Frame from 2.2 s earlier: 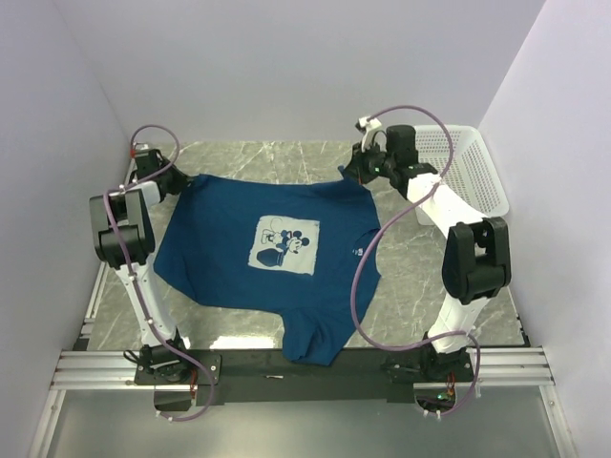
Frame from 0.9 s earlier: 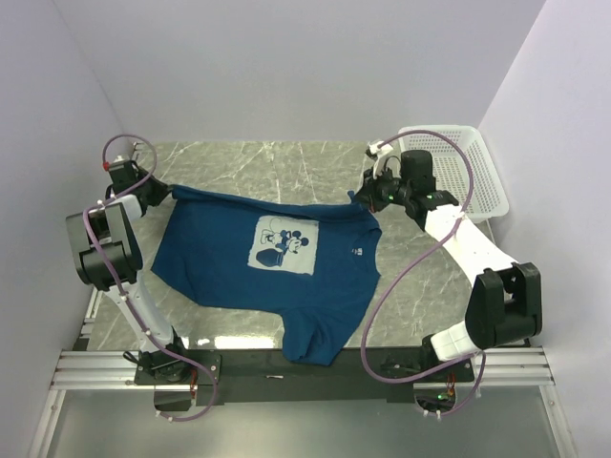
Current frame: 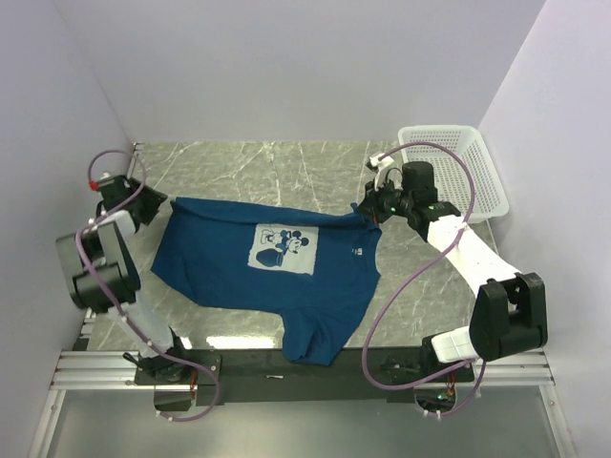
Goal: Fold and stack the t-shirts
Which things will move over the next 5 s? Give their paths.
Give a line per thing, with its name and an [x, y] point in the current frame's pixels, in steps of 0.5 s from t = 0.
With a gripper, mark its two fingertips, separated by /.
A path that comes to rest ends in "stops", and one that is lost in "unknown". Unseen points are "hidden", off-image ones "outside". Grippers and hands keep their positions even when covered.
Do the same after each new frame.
robot's left gripper: [157, 209]/[164, 195] [134, 204]/[144, 186] [148, 220]/[158, 202] [155, 228]/[165, 211] [159, 231]/[171, 215] [167, 235]/[179, 221] [168, 235]/[180, 221] [169, 235]/[181, 222] [170, 236]/[182, 223] stops
robot's right gripper: [357, 209]/[357, 209] [356, 217]/[356, 217] [354, 236]/[354, 236] [350, 244]/[350, 244] [346, 261]/[355, 245] [331, 247]/[343, 239] [330, 244]/[337, 239] [331, 246]/[331, 246] [316, 282]/[318, 271] [310, 278]/[312, 266] [309, 272]/[313, 261]

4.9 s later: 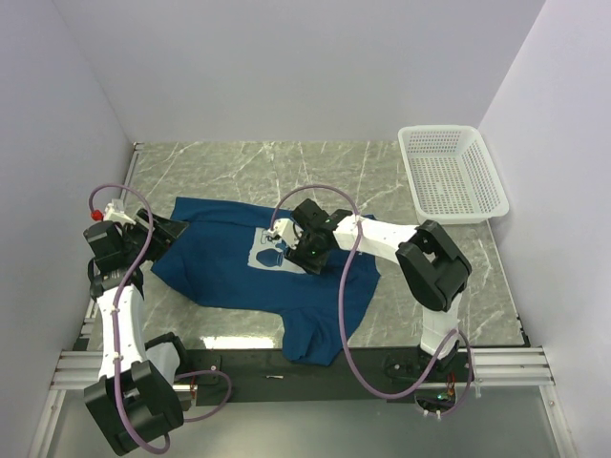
blue printed t-shirt: [276, 264] [276, 264] [275, 265] [274, 265] [273, 265] [273, 266] [273, 267] [274, 266] [275, 266] [288, 255] [303, 244]
robot's right gripper: [308, 273]/[313, 261] [311, 267]/[311, 267] [304, 270]/[304, 270] [304, 272]/[305, 269] [302, 275]/[302, 275] [292, 284]/[294, 274] [319, 250]/[325, 242] [355, 228]/[365, 223] [364, 229]/[365, 228] [372, 201]/[372, 201] [386, 182]/[386, 182]

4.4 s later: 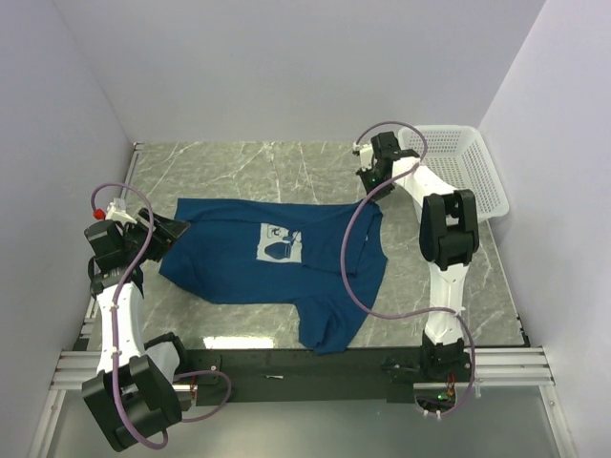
blue printed t-shirt: [285, 257] [301, 246] [311, 239] stops
robot's left gripper: [176, 237]/[187, 224] [175, 241]/[186, 227] [198, 229]/[205, 217] [199, 216]/[204, 207] [203, 212]/[203, 212] [197, 210]/[197, 210] [192, 207]/[192, 207] [188, 213]/[194, 206] [149, 211]/[161, 190] [197, 280]/[205, 263] [204, 267]/[212, 254]
robot's right gripper: [371, 202]/[371, 202] [385, 186]/[385, 186] [386, 175]/[386, 175] [386, 176]/[386, 176] [386, 176]/[386, 176] [386, 176]/[386, 176] [387, 177]/[387, 177] [386, 174]/[390, 172] [363, 185]/[382, 171] [366, 305]/[367, 278] [382, 315]/[387, 289]

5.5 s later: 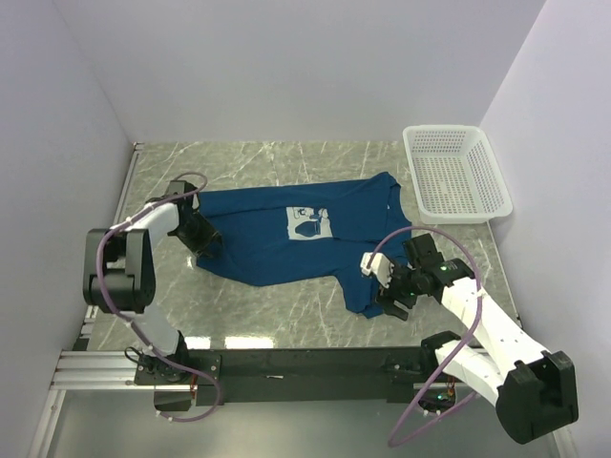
robot's left gripper: [214, 255]/[223, 247] [216, 258]/[221, 255] [214, 253]/[217, 251] [217, 251]/[221, 248] [220, 251]/[220, 251] [221, 245]/[221, 245] [223, 250]/[223, 250] stops
robot's right gripper: [385, 312]/[392, 288] [385, 312]/[392, 288] [384, 315]/[390, 291] [384, 315]/[389, 291] [384, 316]/[389, 292] [381, 323]/[375, 300] [375, 317]/[373, 313] [371, 229]/[383, 206] [360, 237]/[371, 221] [350, 234]/[361, 226] [354, 236]/[356, 234]

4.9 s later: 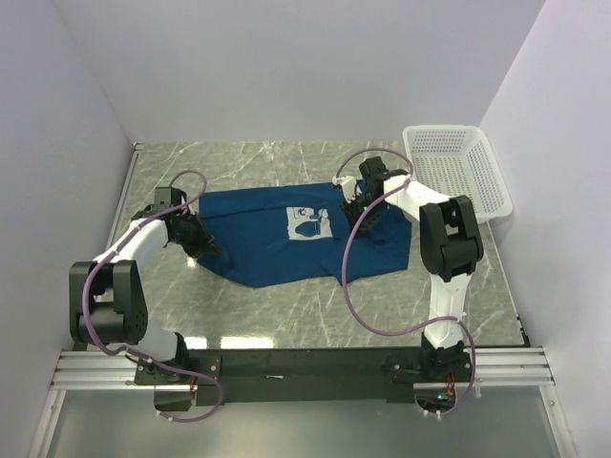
robot's left gripper: [221, 251]/[221, 251] [218, 250]/[218, 250] [209, 258]/[209, 258] [207, 257]/[207, 257] [208, 258]/[208, 258] [208, 258]/[208, 258] [209, 258]/[209, 258] [209, 257]/[209, 257] [210, 257]/[210, 257] [210, 257]/[210, 257] [208, 245]/[208, 245]
robot's right gripper: [353, 236]/[356, 234] [360, 228]/[360, 228] [381, 207]/[381, 207] [372, 220]/[372, 220] [402, 292]/[402, 292] [392, 288]/[395, 270] [376, 293]/[380, 279] [377, 291]/[381, 279] [378, 289]/[382, 279] [379, 278]/[379, 278] [377, 248]/[377, 248]

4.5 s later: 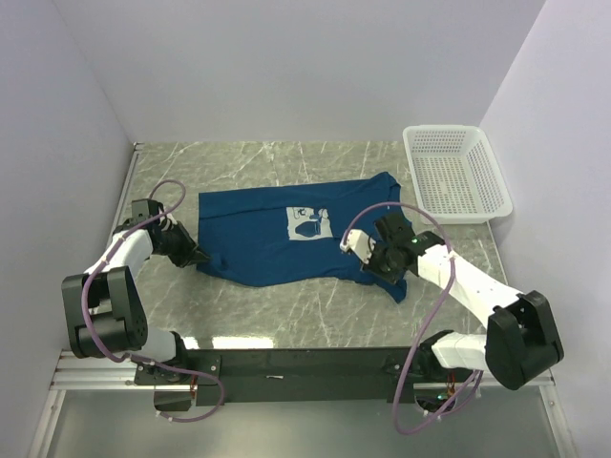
blue printed t-shirt: [309, 234] [307, 227] [305, 222] stops
robot's left gripper: [210, 257]/[210, 257] [208, 244]/[208, 244] [200, 237]/[200, 237] [196, 237]/[196, 237] [190, 238]/[190, 238] [192, 241]/[192, 241] [194, 237]/[194, 237] [198, 233]/[198, 233] [198, 230]/[198, 230] [190, 213]/[192, 210] [181, 220]/[186, 214]
robot's right gripper: [379, 276]/[379, 276] [377, 246]/[377, 246] [373, 227]/[373, 227] [371, 218]/[371, 218] [370, 219]/[370, 219] [370, 215]/[370, 215] [372, 215]/[372, 215] [375, 213]/[375, 213] [375, 215]/[375, 215] [372, 213]/[372, 213] [368, 209]/[372, 204]

